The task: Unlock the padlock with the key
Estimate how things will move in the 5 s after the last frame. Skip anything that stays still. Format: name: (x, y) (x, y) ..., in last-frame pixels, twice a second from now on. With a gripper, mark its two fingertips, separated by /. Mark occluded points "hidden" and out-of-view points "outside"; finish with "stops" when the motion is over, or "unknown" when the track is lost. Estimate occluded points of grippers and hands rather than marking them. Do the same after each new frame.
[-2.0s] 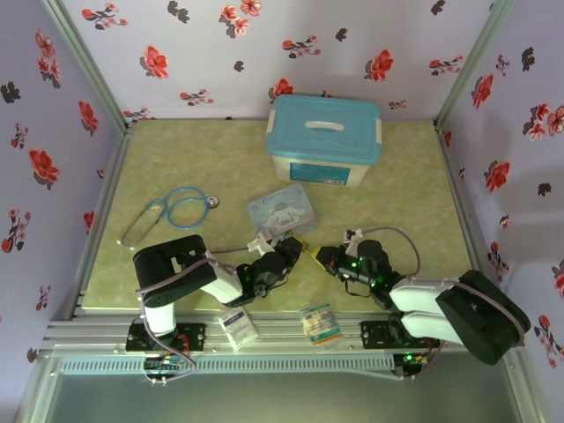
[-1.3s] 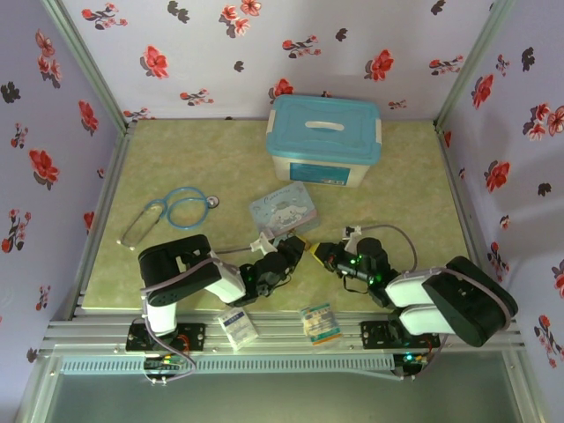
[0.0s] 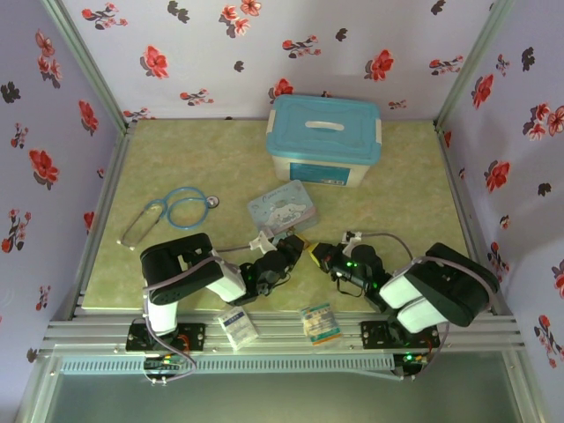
light blue cartoon tin box: (283, 211) (290, 213) (291, 215) (289, 220) (289, 220) (288, 220) (290, 220) (290, 220) (293, 219) stops
brass padlock: (300, 238) (304, 242) (303, 245) (294, 250) (294, 251) (294, 252) (296, 252) (296, 254) (300, 254) (302, 254) (304, 254)
small key: (309, 248) (313, 251) (310, 255) (300, 259) (300, 263) (300, 265) (302, 266) (300, 269) (302, 270) stops
robot's left gripper: (302, 240)/(303, 238) (308, 243)/(308, 242) (305, 247)/(306, 245) (295, 251)/(297, 249) (295, 252)/(296, 251) (294, 252)/(296, 250) (296, 254)/(298, 252) (286, 254)/(291, 249) (287, 250)/(293, 247) (298, 257)/(307, 255) (300, 252)/(306, 250)
robot's right gripper: (309, 248)/(309, 248) (315, 251)/(318, 254) (323, 254)/(333, 254) (312, 267)/(321, 263) (300, 272)/(309, 263) (300, 264)/(302, 262) (301, 267)/(302, 266) (301, 271)/(302, 271) (301, 272)/(302, 271) (304, 272)/(306, 271) (302, 272)/(311, 270)

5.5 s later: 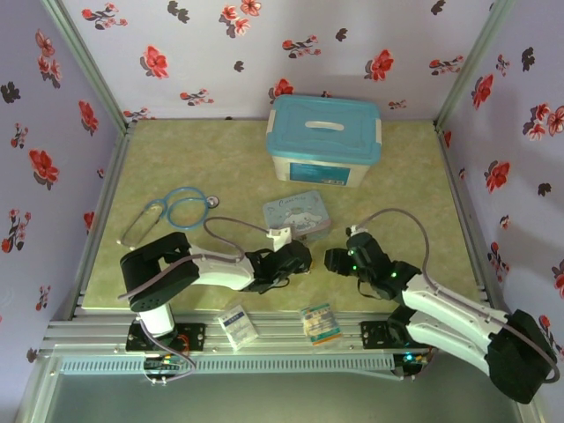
light blue cartoon tin box: (297, 219) (297, 219) (296, 219) (296, 219) (297, 219) (297, 218) (297, 217) (299, 215) (300, 212) (300, 208) (300, 207)
brass padlock: (307, 254) (308, 253) (309, 252) (309, 251) (309, 251) (308, 251) (308, 250) (309, 248) (311, 242) (308, 236) (302, 235)
small key: (308, 270) (312, 267) (315, 265) (313, 263) (313, 265) (313, 265) (314, 264) (315, 262) (313, 257) (305, 250) (295, 246)
robot's left gripper: (300, 255)/(307, 254) (313, 263)/(322, 263) (289, 253)/(306, 252) (268, 235)/(285, 231) (256, 218)/(274, 214) (260, 210)/(274, 207) (260, 210)/(274, 207) (261, 209)/(275, 206) stops
robot's right gripper: (329, 255)/(343, 256) (333, 244)/(348, 246) (322, 257)/(343, 258) (309, 255)/(328, 250) (309, 260)/(325, 255) (314, 263)/(327, 259) (314, 260)/(325, 256) (315, 259)/(323, 256) (315, 255)/(322, 255) (305, 244)/(309, 246) (304, 248)/(306, 250)

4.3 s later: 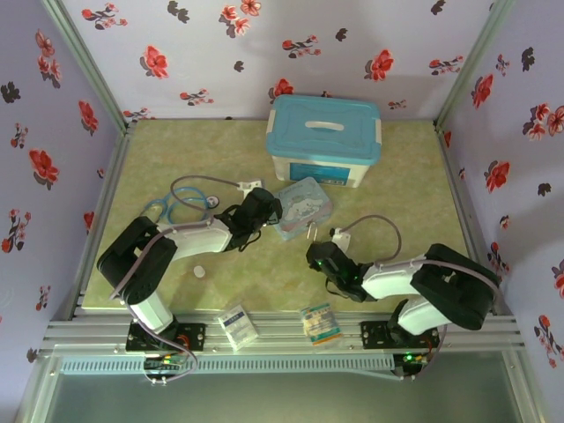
light blue cartoon tin box: (300, 209) (300, 207) (300, 207) (300, 206) (294, 203) (286, 205) (279, 207) stops
brass padlock: (312, 237) (302, 235) (302, 235) (303, 234) (301, 231) (296, 235) (290, 239) stops
small key: (311, 252) (295, 246) (295, 245) (296, 245) (297, 245) (296, 248) (295, 252) (295, 253) (295, 254) (294, 254) (289, 251)
robot's left gripper: (264, 207)/(276, 205) (264, 206)/(275, 204) (260, 207)/(274, 205) (254, 206)/(276, 202) (258, 200)/(274, 197) (252, 202)/(270, 198) (247, 208)/(266, 204) stops
robot's right gripper: (312, 248)/(318, 250) (298, 248)/(300, 249) (317, 248)/(326, 252) (322, 217)/(341, 222) (317, 204)/(336, 207) (301, 207)/(315, 206) (301, 227)/(318, 225) (292, 251)/(306, 246) (292, 247)/(300, 243) (292, 249)/(297, 247) (289, 247)/(294, 248)

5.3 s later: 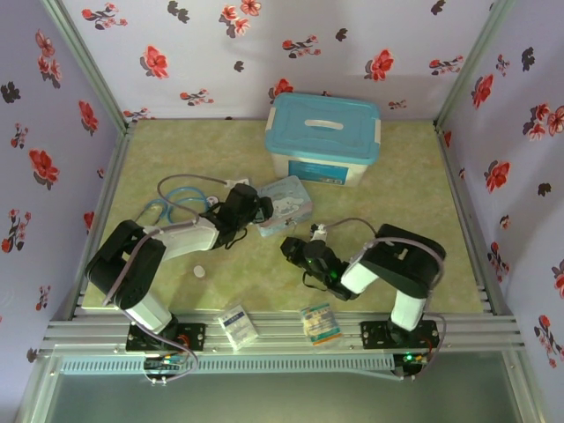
light blue cartoon tin box: (282, 206) (280, 204) (278, 205) (282, 206) (291, 207) (295, 206) stops
brass padlock: (289, 236) (280, 234) (275, 235) (277, 235) (289, 235) (298, 233) (304, 230) stops
small key: (286, 249) (274, 245) (268, 246) (270, 246) (284, 245) (292, 243) (298, 240) stops
robot's left gripper: (249, 207)/(267, 203) (255, 179)/(277, 179) (263, 181)/(284, 183) (268, 181)/(286, 186) (274, 185)/(292, 192) stops
robot's right gripper: (284, 241)/(287, 244) (273, 241)/(276, 244) (268, 244)/(271, 246) (271, 241)/(273, 244) (287, 239)/(290, 242) (301, 235)/(303, 238) (313, 230)/(314, 230) (322, 222)/(332, 227) (313, 247)/(328, 243) (306, 246)/(322, 240) (305, 234)/(319, 231)

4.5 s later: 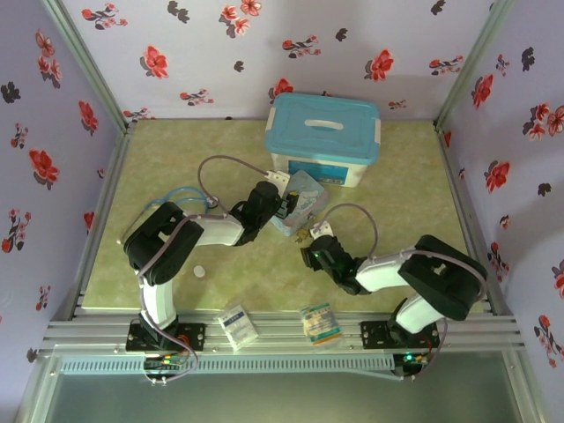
robot's right gripper: (307, 247)/(323, 241) (304, 235)/(318, 232) (328, 222)/(339, 224) (323, 214)/(333, 218) (315, 214)/(319, 217) (316, 220)/(320, 223) (312, 221)/(316, 225) (308, 224)/(309, 225) (312, 226)/(312, 226) (316, 224)/(317, 225) (322, 225)/(322, 225)

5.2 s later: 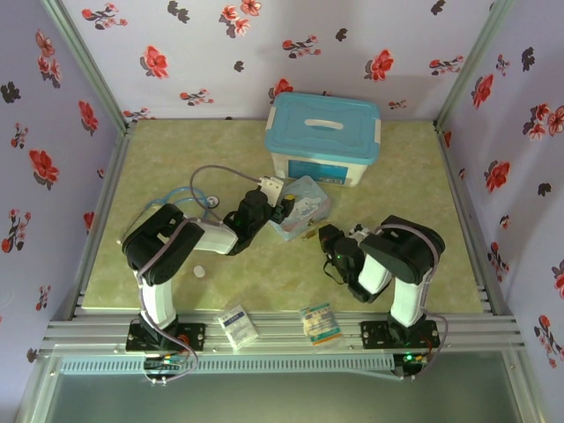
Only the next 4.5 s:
light blue cartoon tin box: (300, 208) (300, 207) (288, 204) (286, 204) (285, 202) (281, 196) stops
brass padlock: (318, 228) (330, 227) (352, 212) (362, 243) (357, 252) stops
small key: (305, 238) (316, 235) (341, 224) (359, 259) (355, 269) stops
robot's left gripper: (274, 191)/(290, 198) (274, 191)/(290, 198) (259, 184)/(277, 190) (240, 191)/(270, 195) (246, 238)/(275, 243) (237, 223)/(265, 221) (208, 209)/(238, 204) (149, 203)/(182, 198) (149, 202)/(180, 197) (153, 198)/(184, 195)
robot's right gripper: (323, 225)/(324, 225) (338, 225)/(338, 225) (357, 208)/(358, 208) (369, 244)/(369, 244) (357, 245)/(358, 246) (353, 246)/(354, 246) (356, 211)/(388, 218) (393, 206)/(423, 217) (388, 197)/(417, 207) (386, 195)/(415, 204)

